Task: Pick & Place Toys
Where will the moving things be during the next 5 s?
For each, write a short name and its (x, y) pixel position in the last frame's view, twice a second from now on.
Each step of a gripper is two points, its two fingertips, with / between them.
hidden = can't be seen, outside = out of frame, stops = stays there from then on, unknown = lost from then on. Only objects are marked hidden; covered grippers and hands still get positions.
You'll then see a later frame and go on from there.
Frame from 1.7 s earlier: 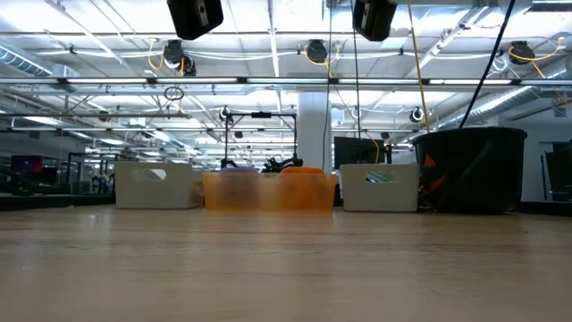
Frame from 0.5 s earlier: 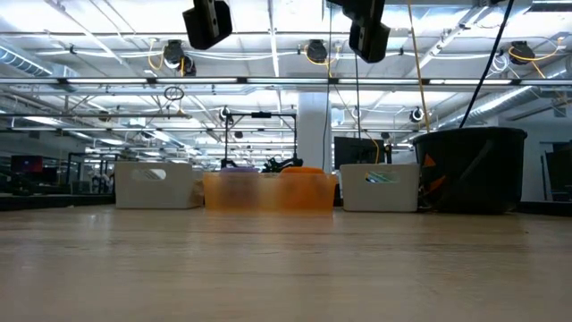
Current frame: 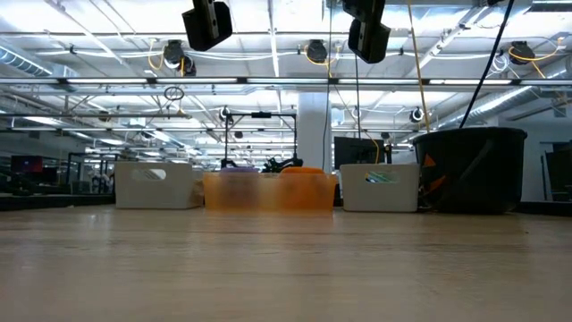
blue toy block: hidden hidden hidden (319, 49) (335, 102) (361, 128) (381, 150) (385, 165) (387, 170) (387, 180) (387, 184)
robot's left gripper: outside outside outside (249, 16)/outside (241, 31)/(240, 9) (238, 38)/(239, 19) (238, 41)/(239, 22) (236, 46)/(237, 27) (235, 47)/(236, 27) (235, 46)/(236, 27) (207, 12)/outside
robot's right gripper: outside outside outside/(288, 5) (319, 29)/(323, 43) (326, 76)/(333, 83) (345, 126)/(352, 131) (372, 140)/(378, 143) (379, 153)/(385, 154) (379, 164)/(385, 165) (376, 162)/(387, 163) (338, 76)/(349, 85)

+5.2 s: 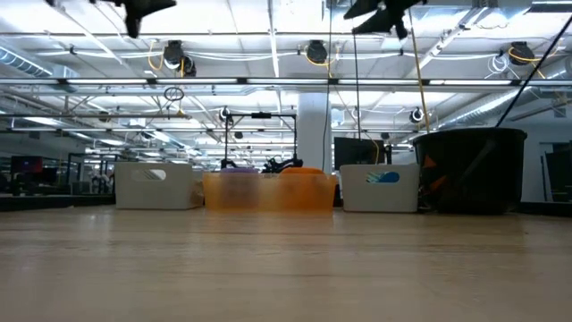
black bucket: (470, 170) (470, 170) (470, 170) (470, 170) (470, 170) (470, 170) (470, 170) (471, 167) (479, 165) (487, 166) (487, 166)
robot's left gripper: (187, 5)/outside (147, 19)/(151, 4) (167, 65)/(171, 50) (156, 78)/(160, 64) (136, 92)/(143, 78) (147, 117)/(153, 103) (146, 120)/(152, 108) (146, 121)/(152, 110) (146, 120)/(152, 110) (146, 121)/(152, 110) (144, 127)/(151, 117)
robot's right gripper: (338, 33)/(346, 44) outside/(358, 14) (347, 22)/(353, 33) (384, 49)/(389, 58) (404, 74)/(408, 82) (408, 86)/(411, 92) (413, 108)/(413, 108) (412, 108)/(412, 108) (416, 94)/(416, 94) (420, 77)/(420, 77) (423, 70)/(423, 70)

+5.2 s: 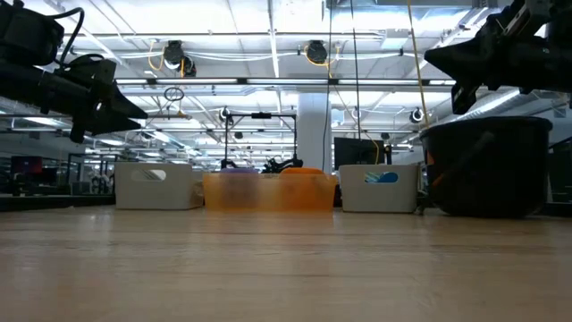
robot's left gripper: (144, 127)/(151, 117) (144, 127)/(151, 117) (147, 121)/(153, 110) (152, 101)/(152, 87) (152, 98)/(150, 83) stops
robot's right gripper: (423, 71)/(423, 71) (423, 71)/(423, 71) (428, 58)/(428, 58) (441, 30)/(441, 30) (451, 15)/(451, 15) (450, 17)/(450, 17) (449, 18)/(449, 18) (449, 18)/(449, 18) (451, 13)/(451, 13) stops

